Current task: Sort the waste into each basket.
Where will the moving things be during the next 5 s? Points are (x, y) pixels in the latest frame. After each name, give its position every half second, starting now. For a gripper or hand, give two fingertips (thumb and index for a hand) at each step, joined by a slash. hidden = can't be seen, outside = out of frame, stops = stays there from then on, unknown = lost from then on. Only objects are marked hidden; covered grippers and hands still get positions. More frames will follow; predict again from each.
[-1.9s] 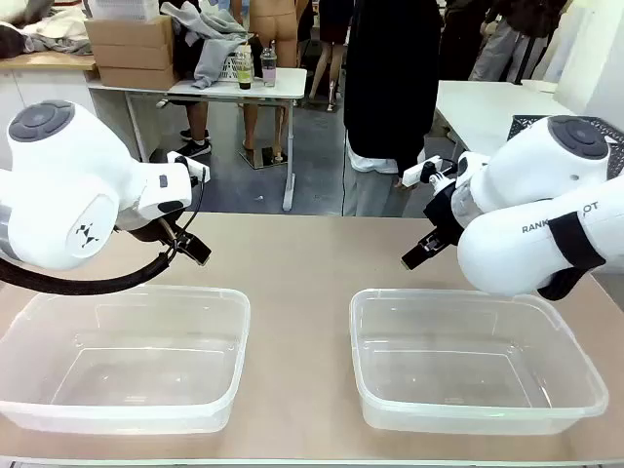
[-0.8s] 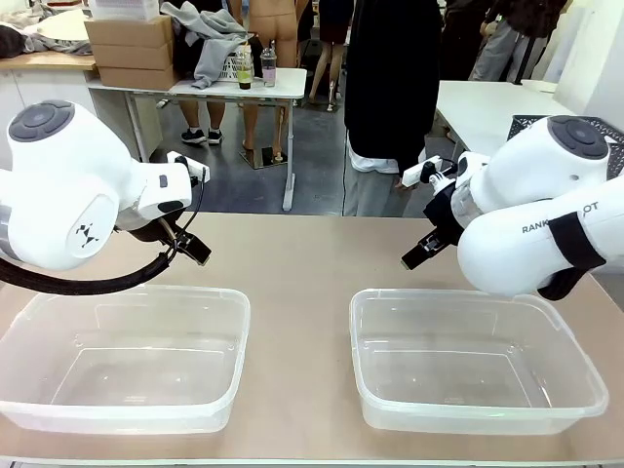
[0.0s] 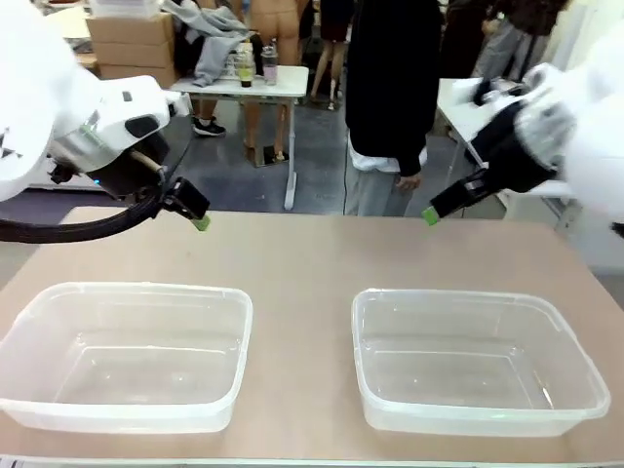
dark gray woven basket: hidden (567, 148) (567, 148) (556, 164) (539, 194) (518, 229) (510, 243) stops
crushed red can: hidden hidden (541, 139) (522, 139) (501, 160) (481, 194) hidden hidden hidden (513, 245) hidden
crushed black can: hidden hidden (578, 136) hidden hidden (551, 255) (551, 255) hidden hidden (551, 254) hidden
crushed red can: hidden hidden (542, 156) (530, 154) (516, 175) (504, 212) (499, 226) hidden hidden hidden hidden
hand on the left: outside outside (328, 186)/(322, 192) (310, 198)/(306, 204) (312, 206)/(309, 213) (331, 210)/(326, 216) outside outside outside outside outside
hand on the right: (397, 185)/(403, 191) (393, 182)/(401, 187) (506, 133)/(515, 135) (537, 133)/(552, 132) (543, 151)/(560, 158) (547, 173)/(563, 196) outside outside outside (520, 241)/(509, 254) outside
robot's left gripper: (201, 231)/(158, 218) (212, 216)/(166, 200) (139, 128)/(136, 160) (95, 103)/(110, 153) (99, 106)/(109, 153) (100, 105)/(110, 152) (124, 170)/(109, 196) outside outside outside outside
robot's right gripper: (458, 209)/(420, 224) (469, 201)/(430, 213) (541, 167)/(553, 127) (590, 160)/outside (586, 162)/(619, 104) (587, 162)/(620, 104) (509, 190)/(510, 145) (311, 348)/(266, 344) (317, 338)/(272, 329) (236, 332)/(178, 310) (231, 331)/(172, 311)

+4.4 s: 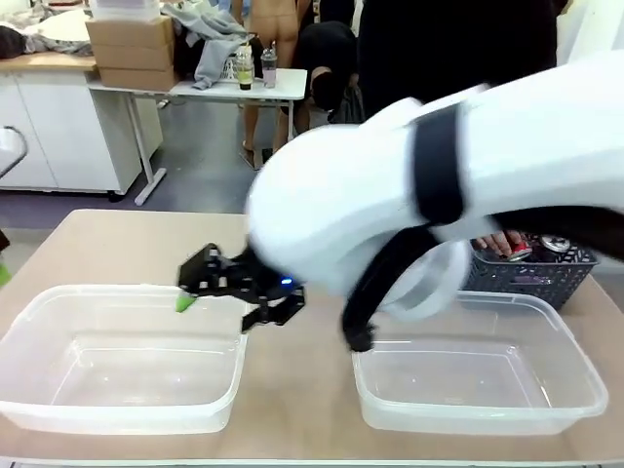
clear plastic bin: (119, 357) (119, 357) (119, 357) (119, 357) (119, 357) (119, 357) (118, 357) (117, 357) (116, 358) (126, 329) (139, 292)
crushed red can: (513, 245) hidden hidden hidden hidden hidden hidden hidden (497, 249) (497, 243) (496, 236)
crushed black can: (551, 254) hidden hidden hidden hidden hidden hidden hidden hidden hidden (475, 214)
clear bottle with blue cap: hidden hidden hidden hidden (512, 258) (512, 258) (516, 259) (522, 260) (527, 261) stops
hand on the right: (520, 241)/(509, 254) outside outside outside outside outside outside outside outside outside (489, 209)/(510, 228)
robot's left gripper: outside outside outside (19, 284)/outside (1, 323)/outside (13, 312)/outside (61, 333)/(9, 335) (47, 330)/outside (38, 336)/(11, 338) (28, 338)/(24, 338) (39, 305)/(36, 306)
robot's right gripper: (245, 330)/(187, 307) (238, 333)/(181, 313) (240, 341)/(181, 322) (272, 326)/(209, 318) (262, 329)/(202, 323) (260, 327)/(199, 320) (273, 336)/(213, 331) (243, 357)/(232, 357) (236, 355)/(236, 355) (239, 351)/(236, 351) (265, 302)/(262, 302)

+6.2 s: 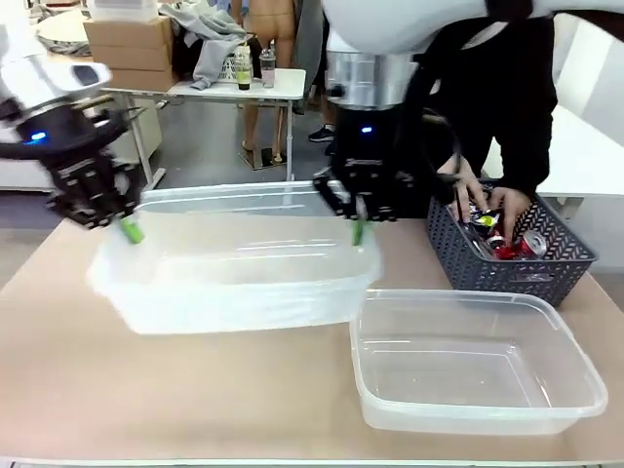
clear plastic bin: (237, 257) (324, 236) (321, 239) (319, 244) stops
crushed red can: (499, 246) (525, 220) (500, 203) (492, 206) (464, 200) (363, 158) (303, 194) (328, 223) (345, 240) (352, 240) (355, 239)
crushed black can: (484, 222) (507, 248) (507, 253) (501, 249) (496, 246) (492, 242) hidden hidden hidden (301, 242) (258, 262)
crushed red can: (525, 248) (529, 253) (533, 240) (528, 240) (523, 242) (522, 249) (517, 248) (514, 243) (513, 242) (513, 244) (536, 206)
hand on the left: (481, 199)/(485, 211) (495, 213)/(507, 231) (499, 212)/(511, 233) (486, 202)/(494, 221) (456, 187)/(460, 205) (360, 153)/(358, 175) (311, 177)/(290, 197) (368, 149)/(362, 165) (381, 144)/(374, 157) (328, 175)/(295, 185) (345, 130)/(344, 153)
hand on the right: (492, 207)/(508, 243) (530, 189)/(546, 220) (489, 186)/(511, 219) (500, 193)/(515, 228) (503, 204)/(515, 236) (481, 231)/(499, 247) (485, 225)/(502, 239) (468, 176)/(480, 186) (470, 172)/(484, 180) (501, 237)/(529, 245) (518, 196)/(541, 203)
robot's left gripper: (125, 247)/(121, 249) (210, 223)/(207, 224) (214, 230)/(211, 231) (214, 234)/(211, 236) stops
robot's right gripper: (350, 247)/(346, 246) (426, 220)/(423, 220) (430, 217)/(426, 217) (419, 233)/(416, 233) stops

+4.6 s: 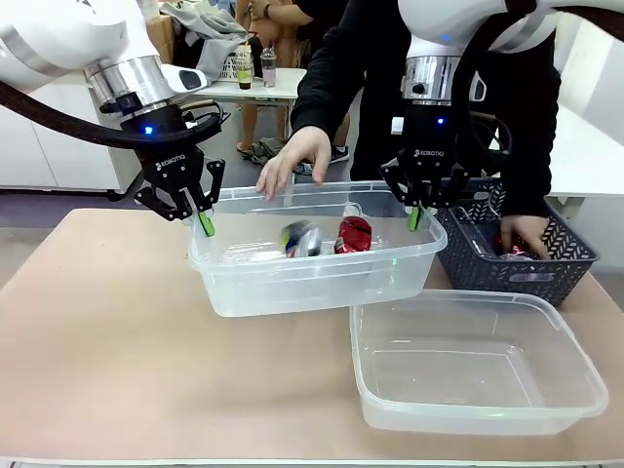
clear plastic bin: (317, 249) (317, 249) (317, 249) (317, 249) (317, 249) (317, 249) (317, 249) (316, 248) (312, 243) (309, 237) (307, 220)
crushed red can: (353, 240) (356, 239) (358, 239) (359, 239) (362, 238) (365, 238) (365, 238) (364, 237) (360, 232) (358, 227) (352, 213)
crushed black can: (301, 242) (258, 260) (258, 255) (259, 256) (259, 255) (259, 254) (258, 254) (258, 254) (256, 250) (252, 246) (249, 231)
crushed red can: (513, 245) (536, 206) hidden (358, 143) (337, 199) (321, 243) (324, 241) (322, 240) (315, 237) (307, 232) (298, 218)
hand on the left: (318, 181)/(279, 191) (359, 134)/(359, 154) (382, 132)/(386, 150) (340, 122)/(344, 147) (309, 144)/(307, 167) (274, 159)/(270, 186) (234, 152)/(238, 199) (228, 154)/(233, 201) (232, 156)/(240, 209) stops
hand on the right: (507, 250)/(538, 258) (503, 184)/(522, 191) (475, 142)/(476, 152) (493, 137)/(488, 152) (474, 143)/(475, 155) (444, 148)/(446, 167) (385, 148)/(373, 201) (378, 149)/(368, 203) (376, 155)/(364, 202) stops
robot's left gripper: (211, 235)/(208, 236) (211, 235)/(208, 236) (211, 235)/(208, 236) (211, 235)/(208, 236) (212, 235)/(208, 236) (212, 235)/(208, 236) (212, 235)/(208, 236) (212, 235)/(208, 236) (209, 231)/(206, 232) (209, 234)/(205, 236) (213, 200)/(210, 201)
robot's right gripper: (416, 230)/(413, 230) (416, 230)/(413, 230) (416, 230)/(413, 230) (416, 230)/(413, 230) (416, 230)/(413, 230) (416, 230)/(413, 230) (416, 230)/(413, 230) (416, 230)/(413, 230) (409, 224)/(406, 224) (408, 223)/(405, 223) (395, 199)/(392, 198)

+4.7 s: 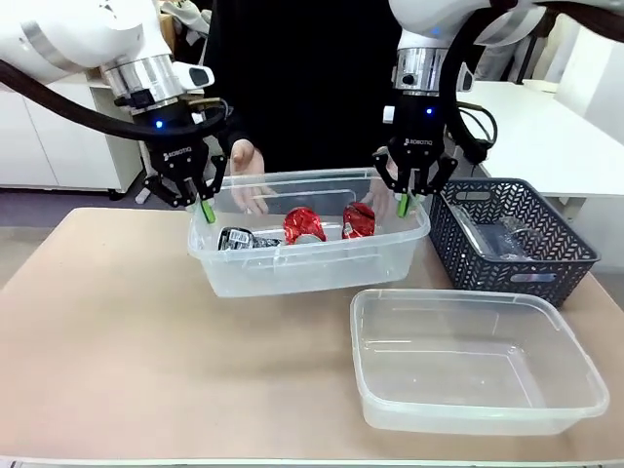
clear plastic bin: (309, 232) (305, 212) (303, 208) (302, 205) (300, 203) (301, 201) (302, 198) (298, 198) (275, 203) (207, 211) (138, 219)
crushed red can: (358, 224) (348, 206) (346, 202) (345, 199) (343, 196) (344, 196) (345, 195) (342, 195) (319, 202) (238, 225) (156, 247)
crushed black can: (250, 243) (249, 223) (247, 219) (245, 216) (244, 212) (246, 210) (248, 208) (246, 207) (238, 208) hidden hidden
crushed red can: (305, 228) (293, 211) (291, 207) (289, 204) (288, 201) (289, 199) (291, 198) (288, 198) (269, 202) (211, 215) (154, 228)
hand on the left: (238, 158)/(243, 211) (235, 154)/(234, 205) (234, 152)/(233, 203) (233, 151)/(231, 201) (231, 150)/(230, 199) (230, 150)/(231, 197) (233, 148)/(235, 195) (231, 148)/(233, 194) (220, 150)/(218, 194) (190, 150)/(186, 183) (160, 150)/(154, 172)
hand on the right: (378, 158)/(368, 202) (371, 152)/(365, 197) (366, 149)/(364, 195) (361, 145)/(363, 193) (358, 143)/(362, 192) (360, 145)/(362, 192) (360, 144)/(362, 192) (358, 145)/(359, 193) (352, 150)/(352, 194) (351, 156)/(347, 188) (351, 161)/(343, 182)
robot's left gripper: (210, 229)/(207, 230) (217, 201)/(214, 202) (215, 201)/(212, 202) (215, 201)/(212, 202) (232, 180)/(186, 194) (206, 164)/(159, 179) (206, 185)/(154, 200) (206, 179)/(153, 194) (208, 162)/(147, 181) (317, 297)/(240, 311) (314, 280)/(239, 297)
robot's right gripper: (406, 220)/(403, 220) (391, 198)/(388, 198) (389, 196)/(387, 196) (390, 196)/(387, 196) (404, 174)/(360, 163) (437, 152)/(396, 135) (457, 172)/(411, 151) (455, 166)/(409, 144) (580, 163)/(528, 143) outside outside

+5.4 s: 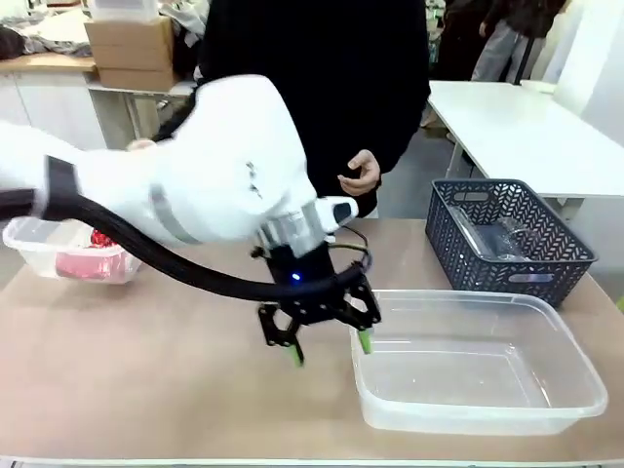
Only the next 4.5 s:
clear plastic bin: (84, 226) (92, 235) stops
clear plastic bin: (475, 360) (475, 360) (475, 360) (475, 360) (475, 359) (477, 356) (440, 338) (378, 309) (347, 294) (323, 283)
dark gray woven basket: (510, 243) (510, 243) (510, 243) (510, 243) (510, 243) (510, 243) (508, 243) (505, 243) (500, 241) (495, 238)
crushed red can: (91, 265) (96, 278) (98, 283) stops
crushed red can: (107, 239) (114, 250) stops
clear bottle with blue cap: (519, 266) (519, 266) (519, 266) (519, 266) (519, 266) (519, 266) hidden hidden hidden (548, 214)
hand on the left: (137, 150)/(129, 163) (127, 165)/(134, 176) outside outside (375, 159)/(380, 178) (463, 208)/(472, 228) outside outside outside (534, 206)/(546, 224)
hand on the right: (350, 166)/(339, 177) (360, 171)/(351, 180) (374, 198)/(373, 205) (377, 213)/(382, 220) (441, 173)/(453, 185) (493, 184)/(515, 203) (491, 201)/(513, 222) (478, 186)/(496, 208) outside outside
robot's left gripper: (358, 347)/(294, 357) (380, 353)/(320, 365) (379, 353)/(323, 364) (363, 355)/(354, 357) (361, 356)/(360, 356) (363, 357)/(359, 358) (355, 357)/(351, 358) (273, 322)/(269, 324) (200, 257)/(196, 258) (202, 263)/(198, 264)
robot's right gripper: outside outside (614, 349)/(566, 347) (607, 360)/(580, 358) (570, 349)/(563, 348) (559, 346)/(555, 345) (574, 343)/(570, 343) (520, 306)/(516, 306) (424, 268)/(420, 267) (432, 274)/(428, 273)

